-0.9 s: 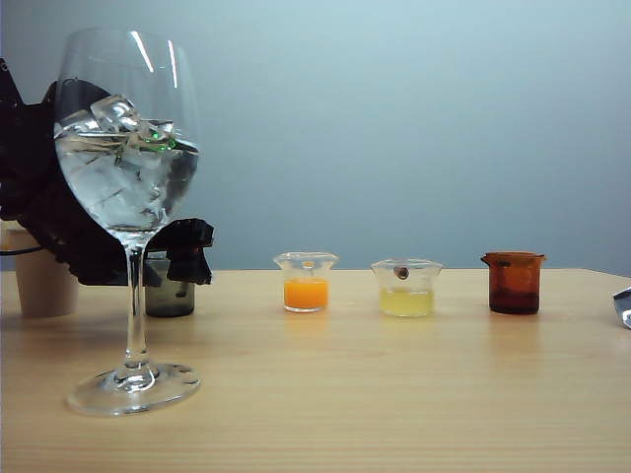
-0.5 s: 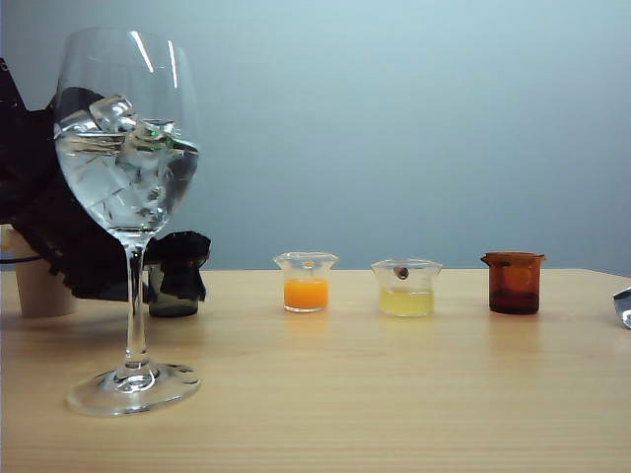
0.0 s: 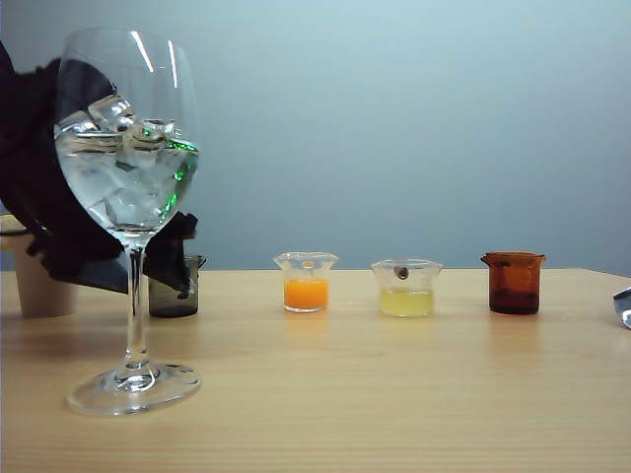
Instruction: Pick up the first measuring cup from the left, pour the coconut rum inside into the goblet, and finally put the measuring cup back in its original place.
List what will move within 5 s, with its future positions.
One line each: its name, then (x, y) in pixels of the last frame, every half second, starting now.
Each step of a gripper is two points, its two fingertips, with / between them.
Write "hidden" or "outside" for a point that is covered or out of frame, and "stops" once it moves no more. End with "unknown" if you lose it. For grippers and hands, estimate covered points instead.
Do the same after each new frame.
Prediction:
robot's left gripper: (139, 291)/(188, 289) (126, 219)/(128, 219) (68, 65)/(71, 65) outside outside outside outside outside stops

